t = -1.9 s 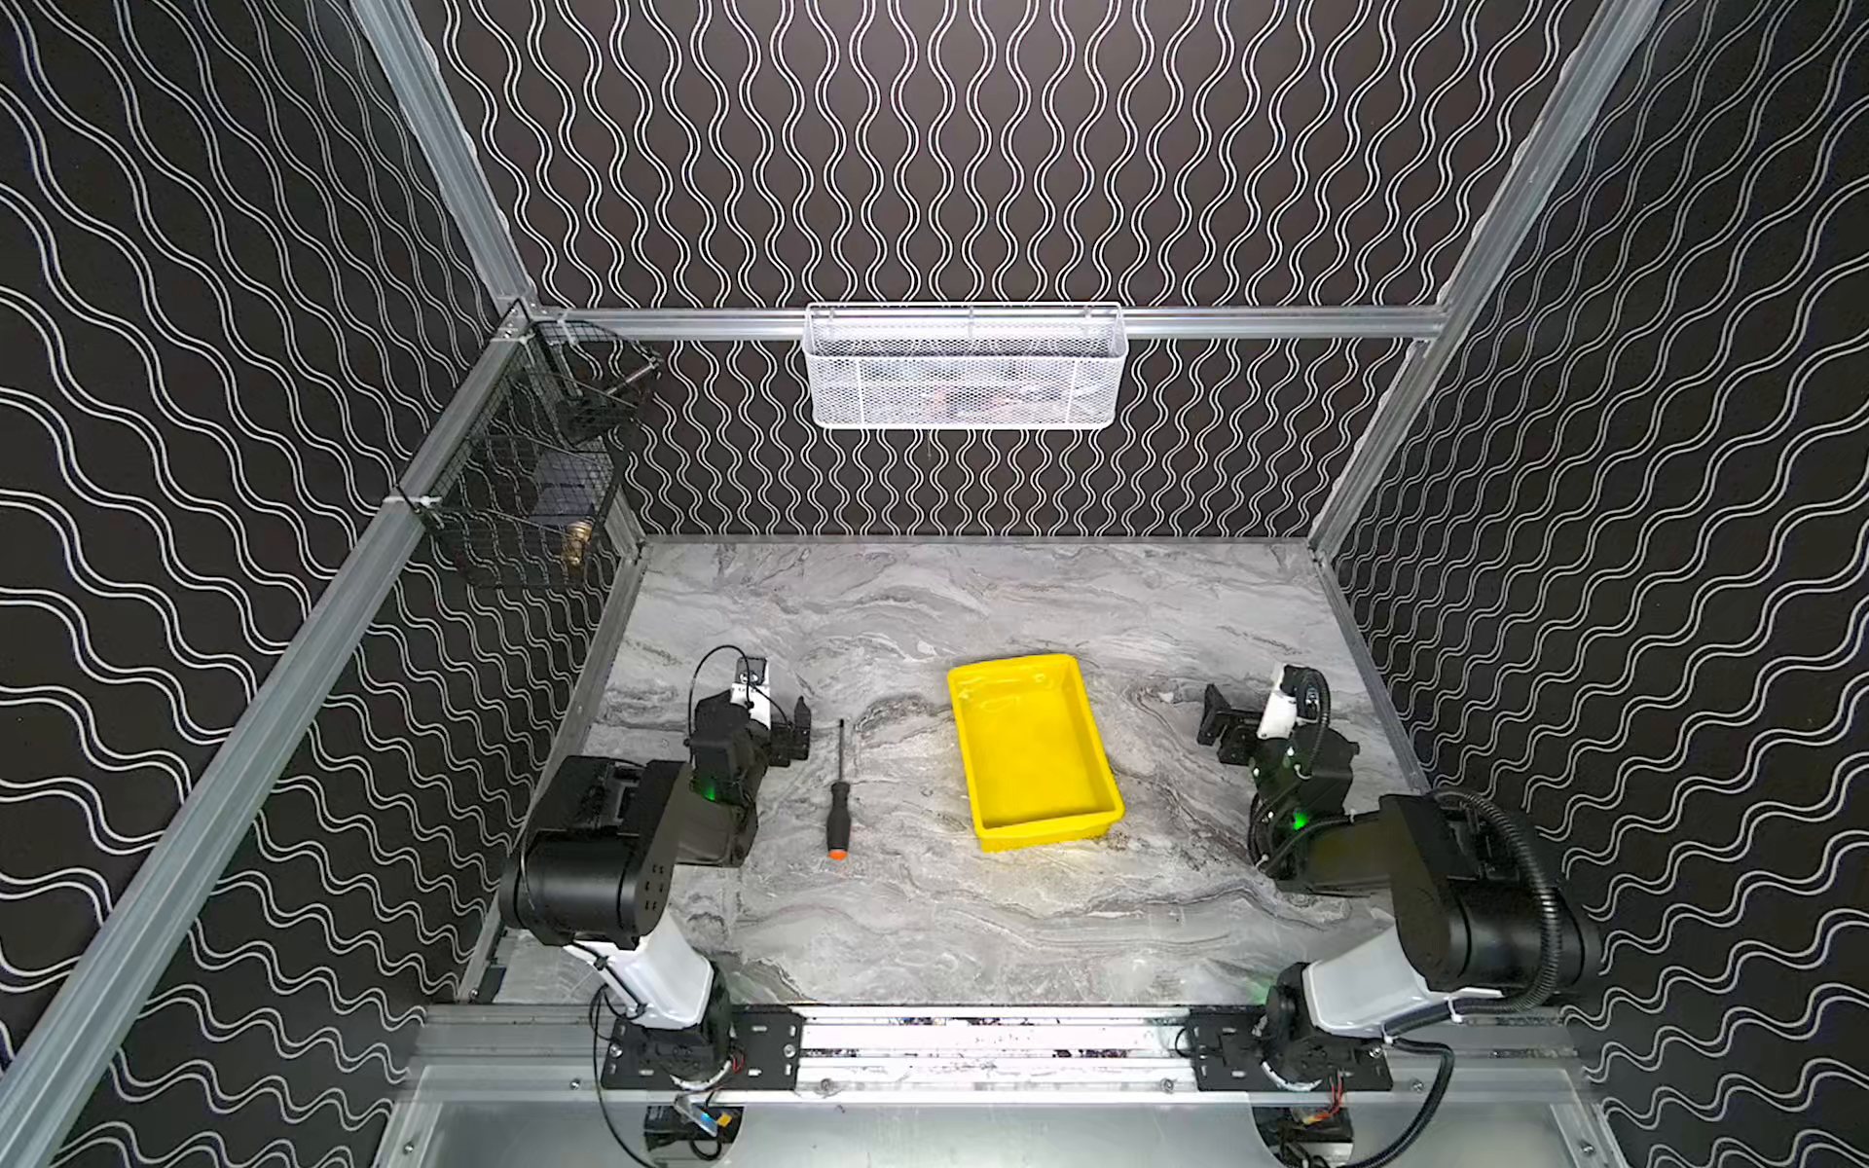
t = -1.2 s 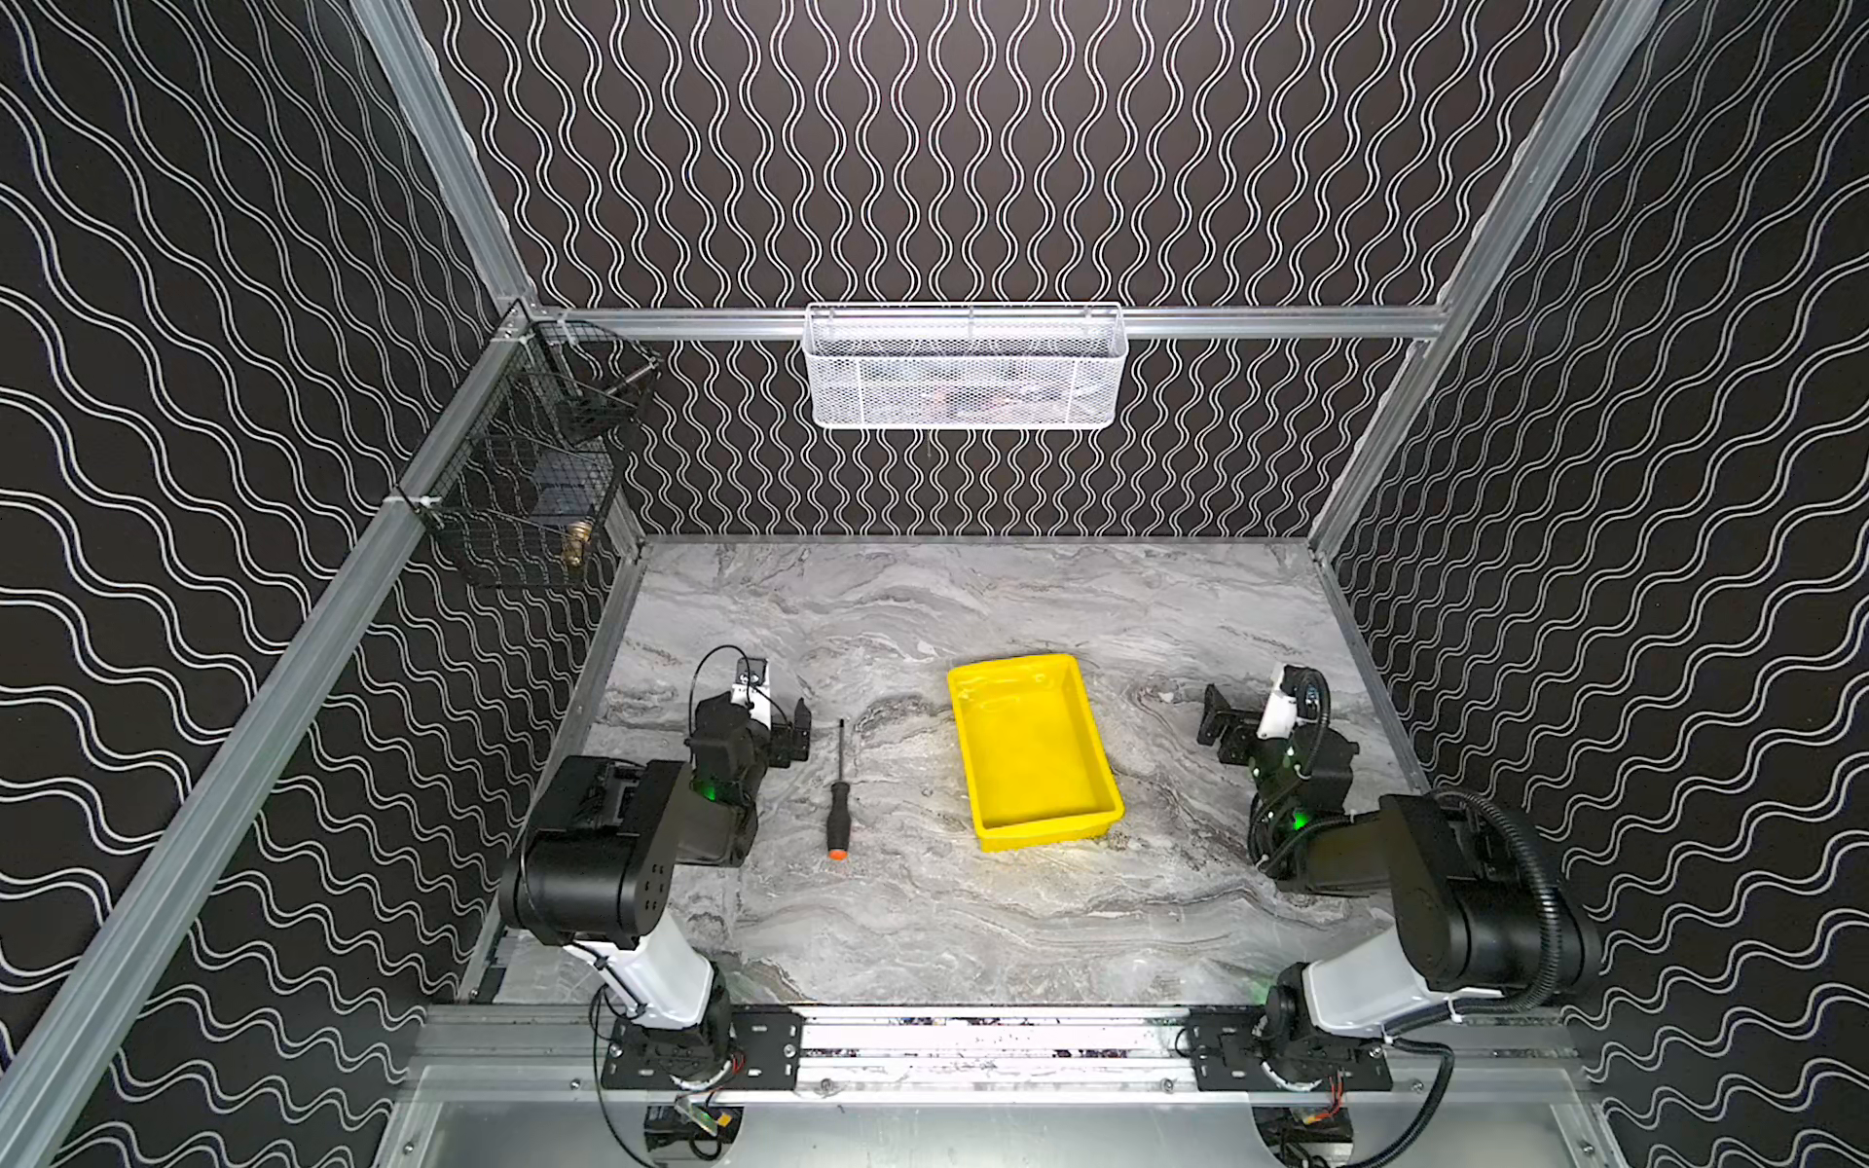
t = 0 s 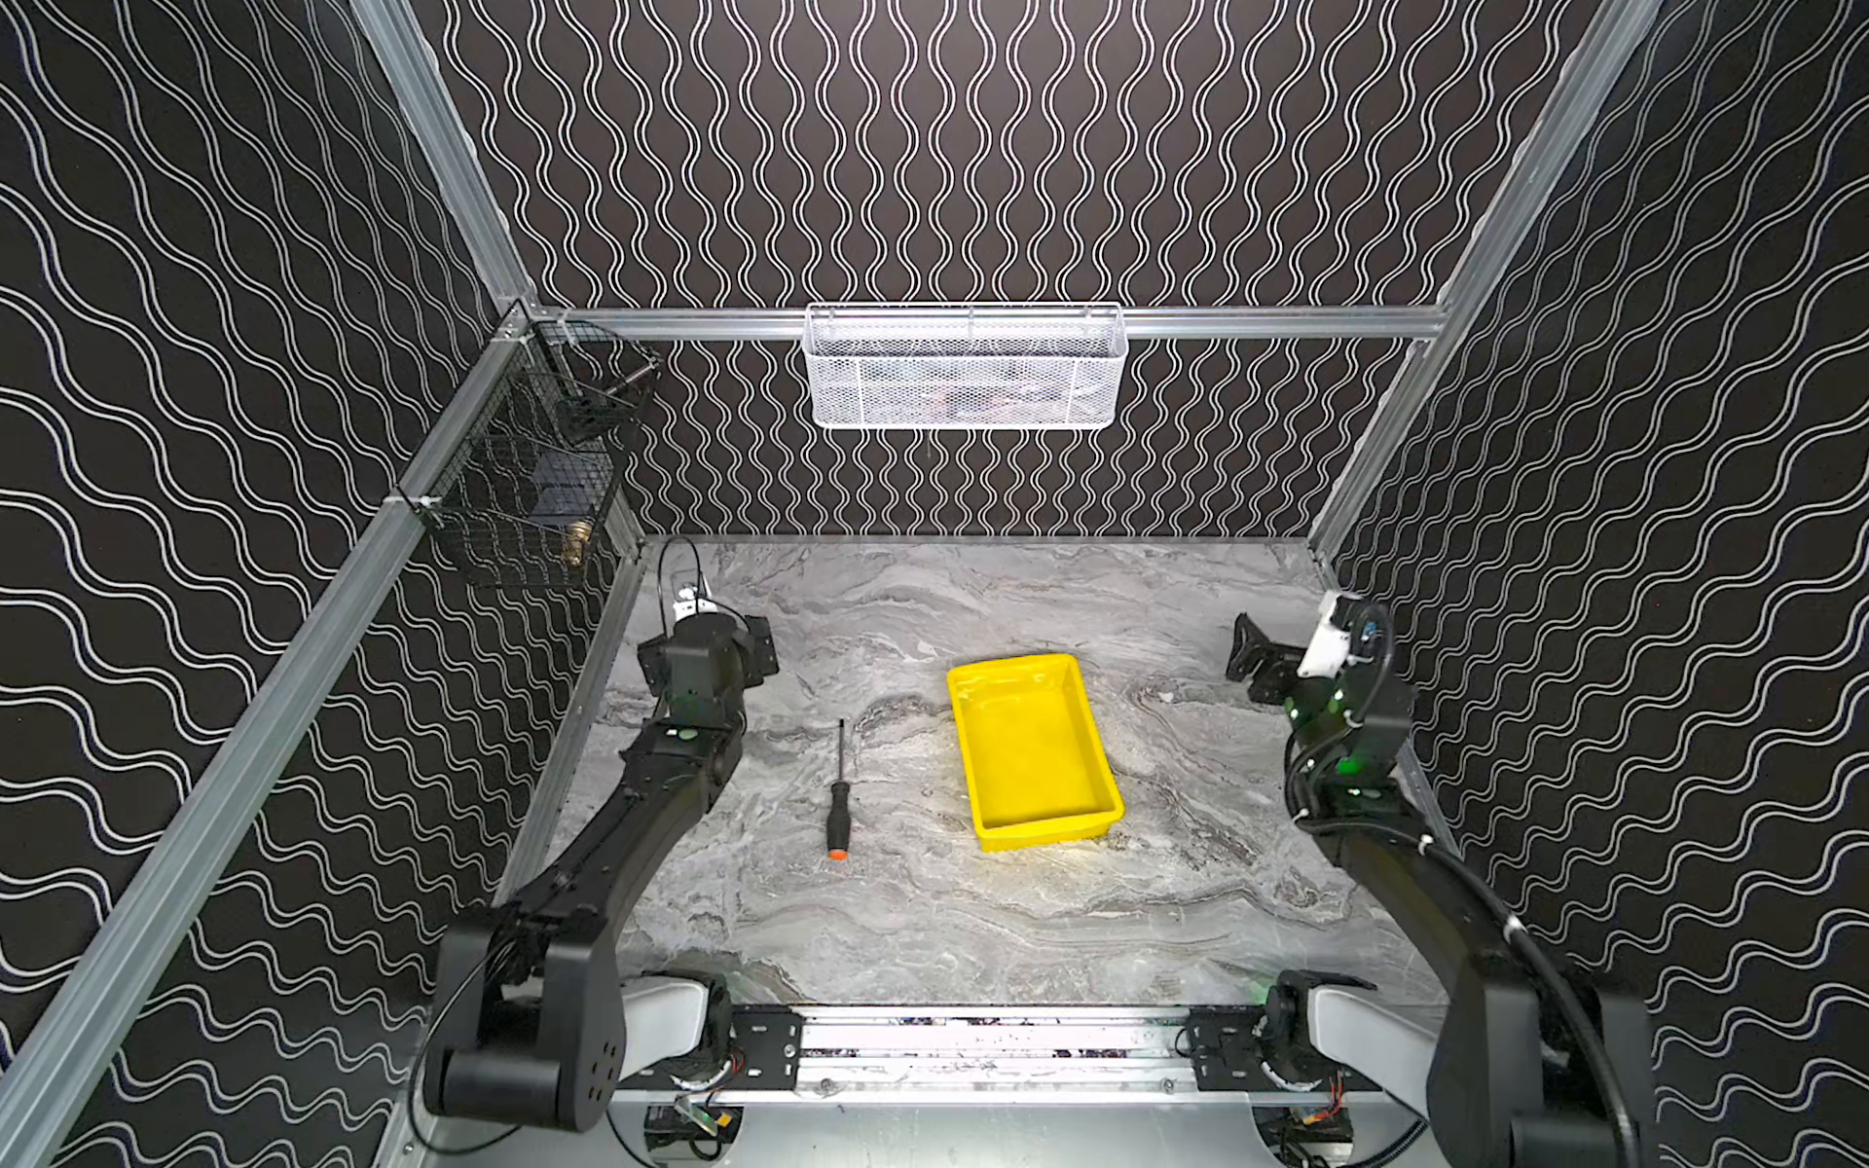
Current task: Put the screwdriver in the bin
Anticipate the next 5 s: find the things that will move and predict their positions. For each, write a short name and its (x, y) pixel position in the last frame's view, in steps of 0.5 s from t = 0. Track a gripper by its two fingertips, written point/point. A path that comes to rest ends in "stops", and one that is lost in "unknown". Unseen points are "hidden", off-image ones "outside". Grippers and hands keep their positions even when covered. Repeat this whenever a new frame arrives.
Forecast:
black and orange screwdriver: (838, 794) (838, 794) (838, 794) (838, 794) (838, 794) (838, 794) (839, 793) (841, 785) (845, 778) (848, 771) (867, 755)
left gripper: (669, 631)/(762, 622) (710, 675)/(786, 680) (764, 805)/(829, 804) (797, 826)/(861, 821) (808, 822)/(859, 821) (819, 821)/(854, 821) (827, 819)/(850, 819) (829, 812)/(853, 812) (833, 804)/(856, 804) (837, 797)/(860, 797) (853, 781)/(877, 781)
right gripper: (1241, 616)/(1311, 613) (1194, 602)/(1232, 590) (1130, 642)/(1159, 628) (1120, 647)/(1146, 635) (1129, 669)/(1153, 655) (1136, 684)/(1159, 669) stops

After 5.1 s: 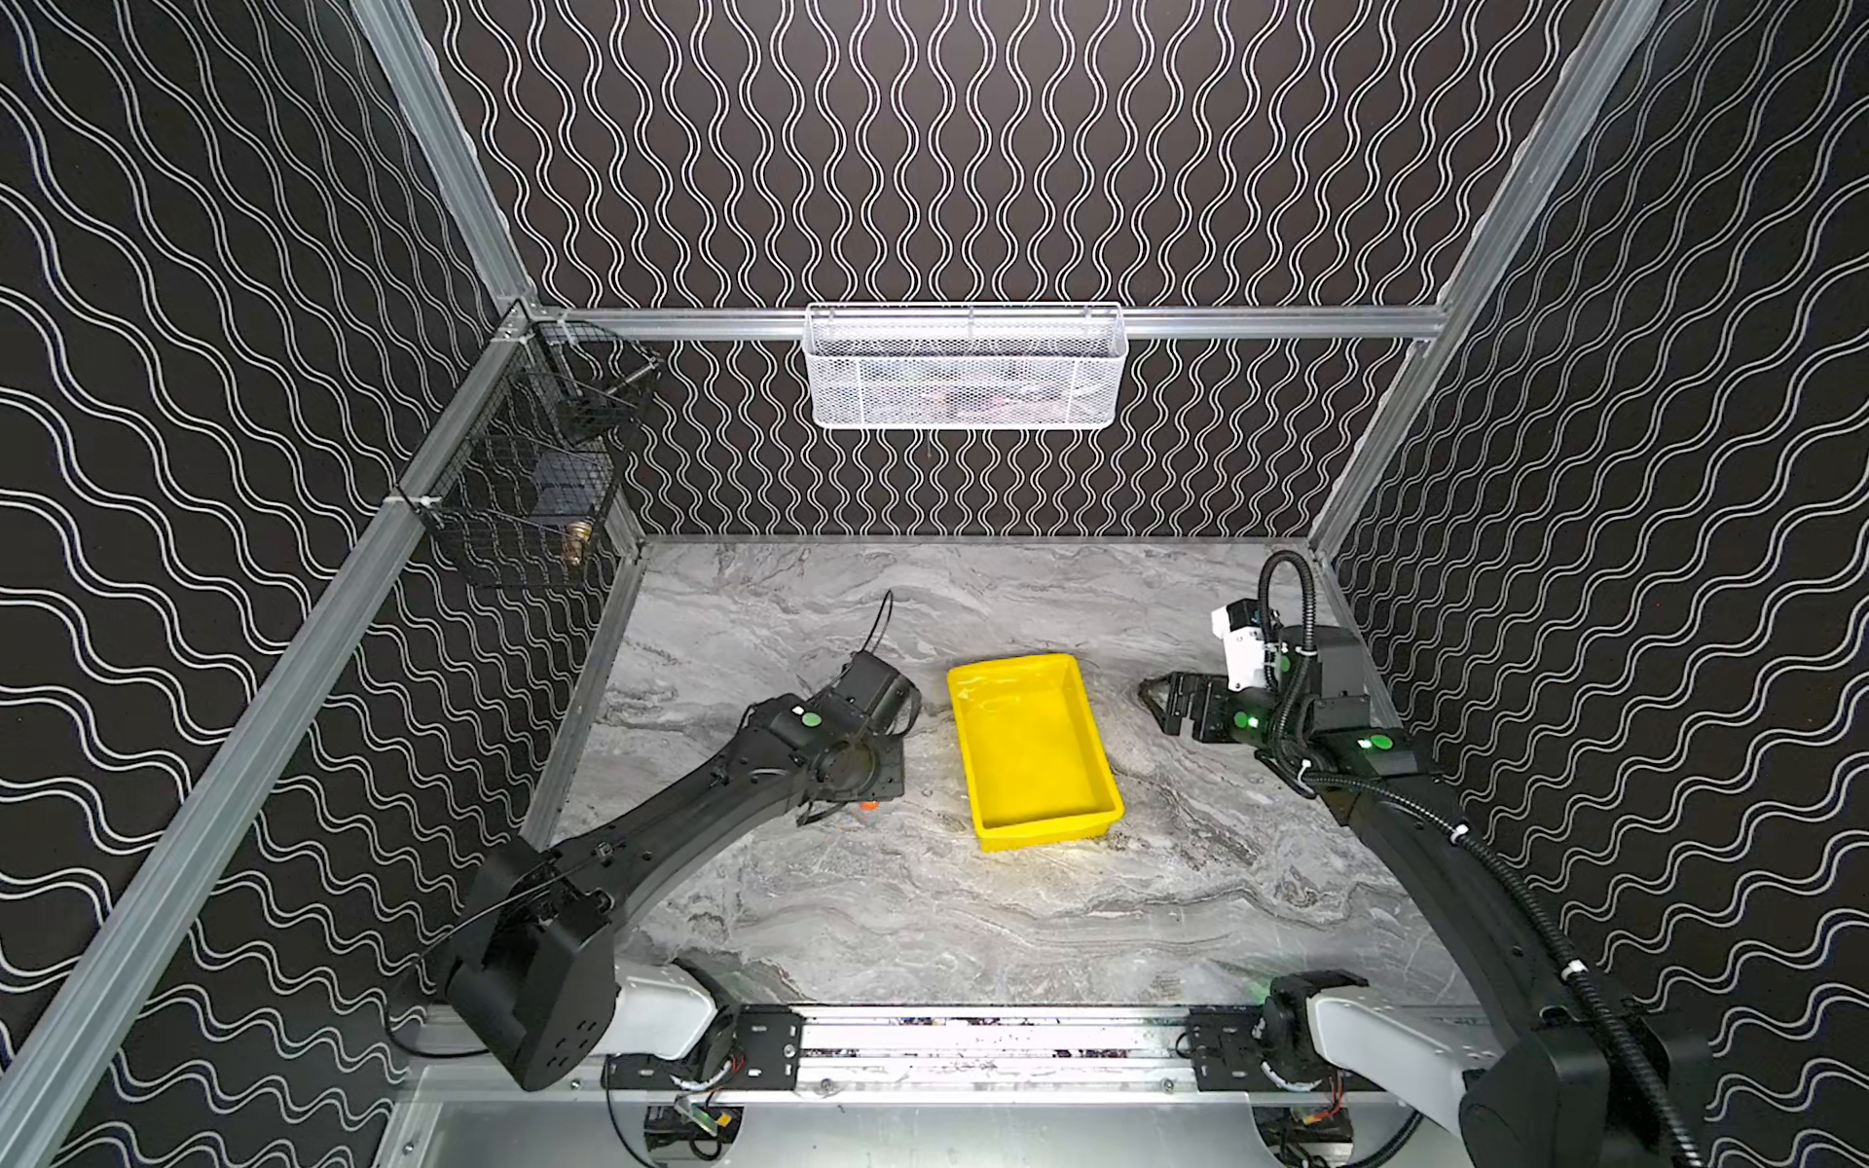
black and orange screwdriver: (873, 750) hidden hidden hidden (1019, 753) hidden hidden hidden (1036, 764) stops
left gripper: (859, 777)/(882, 777) (937, 753)/(961, 756) (993, 748)/(1016, 753) (998, 765)/(1021, 771) (1004, 782)/(1027, 788) (1017, 795)/(1040, 801) (1019, 799)/(1043, 805) (1018, 796)/(1047, 803) (1007, 768)/(1054, 781) (961, 709)/(1026, 725) (829, 687)/(904, 693)
right gripper: (1139, 689)/(1162, 675) (1142, 698)/(1168, 683) (1154, 718)/(1180, 707) (1167, 726)/(1196, 715) (1177, 733)/(1209, 721) (1179, 733)/(1211, 721) (1180, 733)/(1212, 721) (1180, 733)/(1212, 721) (1180, 732)/(1212, 721) (1178, 721)/(1210, 709) (1167, 659)/(1205, 648)

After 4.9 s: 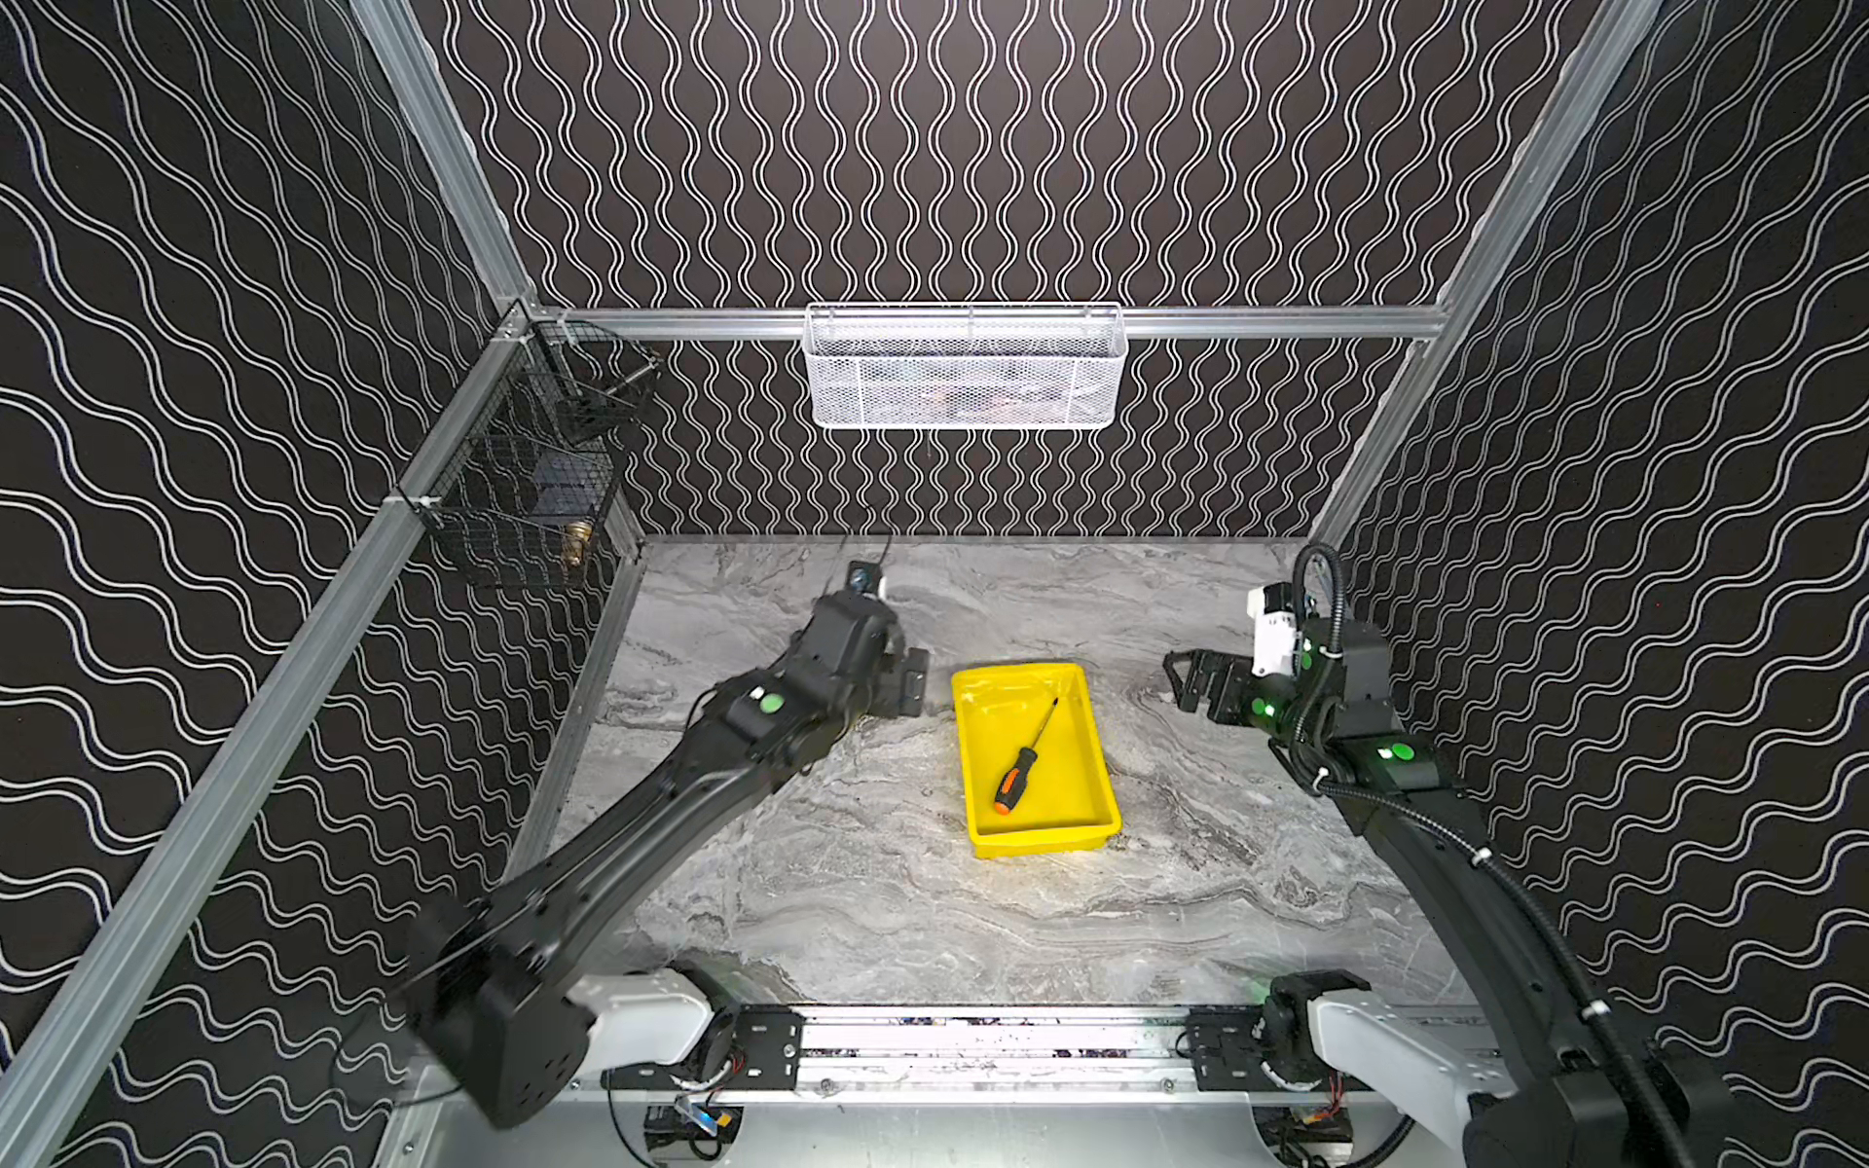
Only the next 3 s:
left gripper: (847, 683)/(920, 689) (712, 710)/(797, 715) (701, 717)/(778, 717) (713, 701)/(792, 701) (721, 695)/(800, 698) stops
right gripper: (1165, 663)/(1200, 651) (1183, 631)/(1232, 628) (1187, 680)/(1252, 676) (1193, 690)/(1263, 682) (1197, 707)/(1270, 695) (1209, 686)/(1282, 677) (1209, 686)/(1282, 677)

